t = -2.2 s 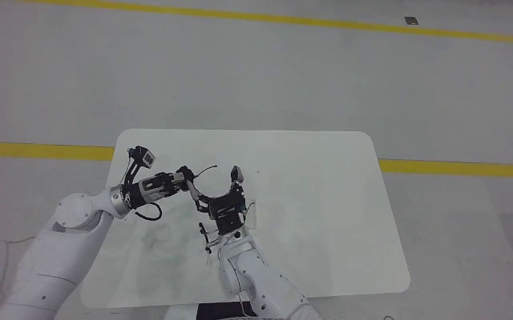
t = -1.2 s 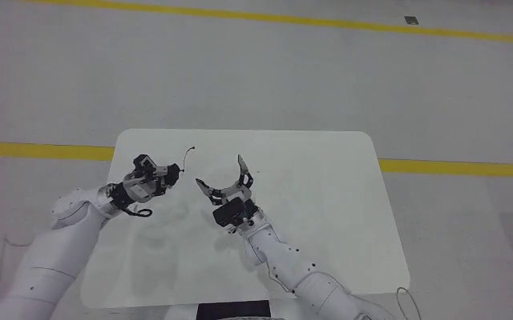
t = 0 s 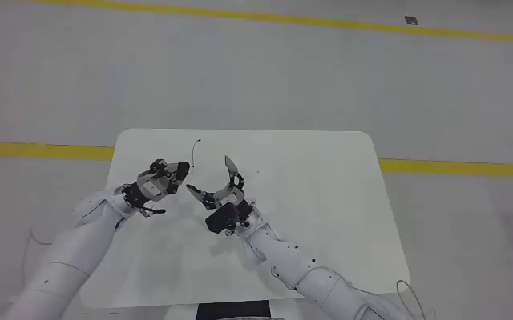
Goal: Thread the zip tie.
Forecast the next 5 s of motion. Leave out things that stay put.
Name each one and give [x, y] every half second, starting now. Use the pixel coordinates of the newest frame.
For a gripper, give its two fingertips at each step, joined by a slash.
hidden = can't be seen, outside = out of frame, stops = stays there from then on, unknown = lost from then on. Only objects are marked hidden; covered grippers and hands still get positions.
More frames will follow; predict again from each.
black zip tie: [193, 153] [193, 153] [193, 153] [193, 153] [191, 153] [190, 154] [188, 155] [186, 158] [187, 161] [191, 163] [195, 164]
right gripper: [186, 185]/[225, 155] [191, 176]/[205, 164] [188, 176]/[200, 166] [185, 177]/[195, 168] [187, 174]/[195, 167] [189, 171]/[195, 166] [192, 169]/[195, 166] [197, 167]/[198, 166] [200, 166]/[200, 165] [204, 165]/[205, 163] [209, 163]/[210, 162]

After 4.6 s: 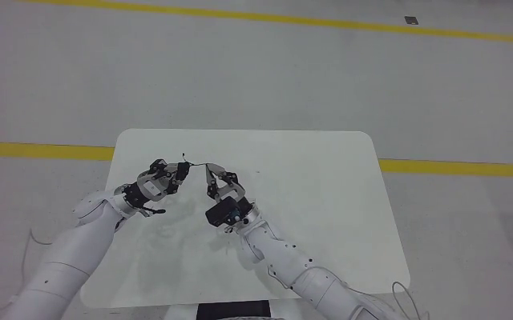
black zip tie: [192, 164] [196, 164] [199, 163] [202, 163] [204, 162] [205, 162] [206, 163] [205, 168] [203, 173] stops
right gripper: [206, 165]/[207, 163] [210, 163]/[211, 161] [213, 161]/[214, 160] [217, 160]/[218, 159] [219, 160]/[220, 158] [221, 159]/[222, 158] [223, 159]/[224, 158] [216, 164]/[221, 160] [202, 172]/[219, 159] [194, 176]/[207, 164] [197, 173]/[202, 168]

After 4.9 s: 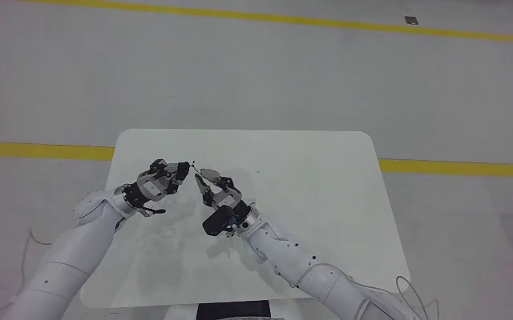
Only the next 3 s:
black zip tie: [202, 175] [206, 170] [209, 165] [208, 168] [206, 173] stops
right gripper: [195, 174]/[200, 169] [204, 170]/[206, 167] [213, 166]/[214, 164] [236, 160]/[237, 158] [254, 157]/[269, 150] [250, 160]/[286, 144] [270, 154]/[308, 137]

